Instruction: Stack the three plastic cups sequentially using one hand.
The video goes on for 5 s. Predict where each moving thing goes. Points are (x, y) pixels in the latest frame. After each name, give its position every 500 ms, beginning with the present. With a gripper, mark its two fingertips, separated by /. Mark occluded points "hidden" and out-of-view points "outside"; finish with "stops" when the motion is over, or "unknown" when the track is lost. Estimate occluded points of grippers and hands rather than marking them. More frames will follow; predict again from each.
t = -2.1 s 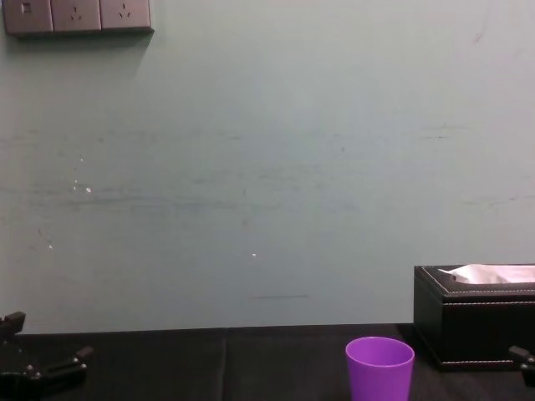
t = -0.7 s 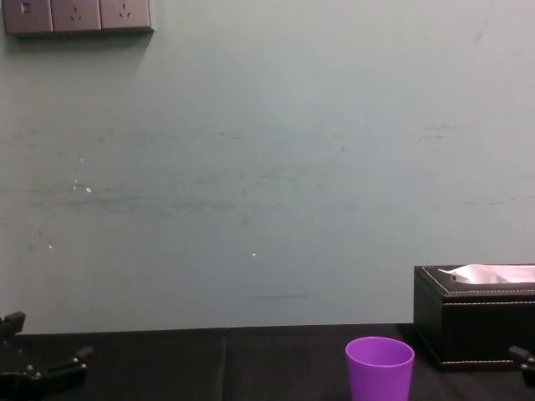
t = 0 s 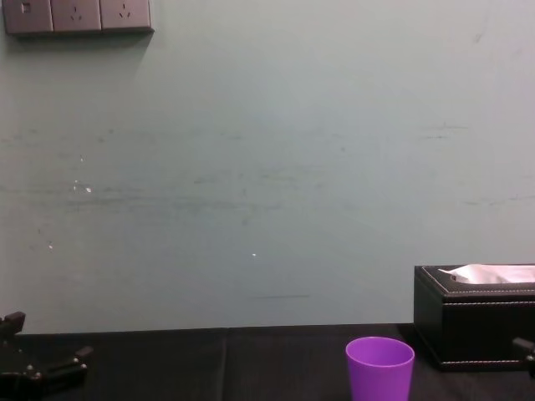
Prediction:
right gripper: (516, 343)/(533, 330) outside outside outside outside outside outside outside outside outside (454, 399)/(517, 379)

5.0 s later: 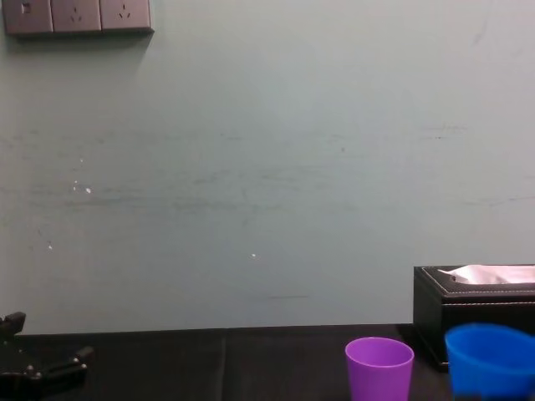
blue plastic cup: (493, 388) (442, 309) (390, 289) (382, 302) (375, 316) (374, 323) (376, 340) (380, 377) stops
right gripper: (454, 399)/(517, 379) (406, 316)/(462, 300) (357, 293)/(405, 279) (351, 306)/(397, 291) (346, 318)/(390, 303) (345, 326)/(390, 310) (344, 327)/(390, 308) (340, 324)/(392, 298) (339, 312)/(391, 287) outside outside

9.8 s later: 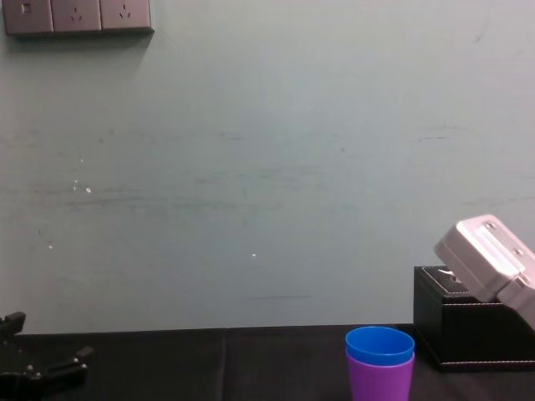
lime green plastic cup: hidden hidden (400, 385) (399, 315) (396, 282) (392, 285) (387, 293) (383, 301) (382, 310) (380, 319) (379, 326)
right gripper: outside outside (365, 399)/(419, 381) (364, 326)/(415, 310) (361, 292)/(410, 278) (358, 293)/(405, 280) (353, 302)/(400, 288) (349, 310)/(395, 297) (349, 320)/(395, 306) (348, 330)/(392, 315) (346, 333)/(391, 316)

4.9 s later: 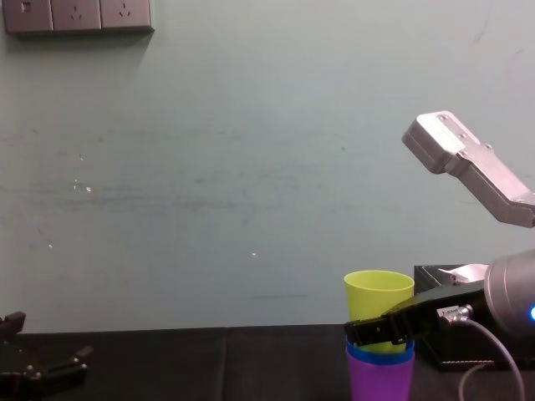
lime green plastic cup: (379, 321) (379, 346) (380, 366) stops
right gripper: (347, 333)/(390, 317) (344, 334)/(394, 311) (343, 329)/(398, 300) (361, 289)/(422, 266) (430, 304)/(505, 286) (454, 345)/(533, 327) (453, 355)/(532, 336) stops

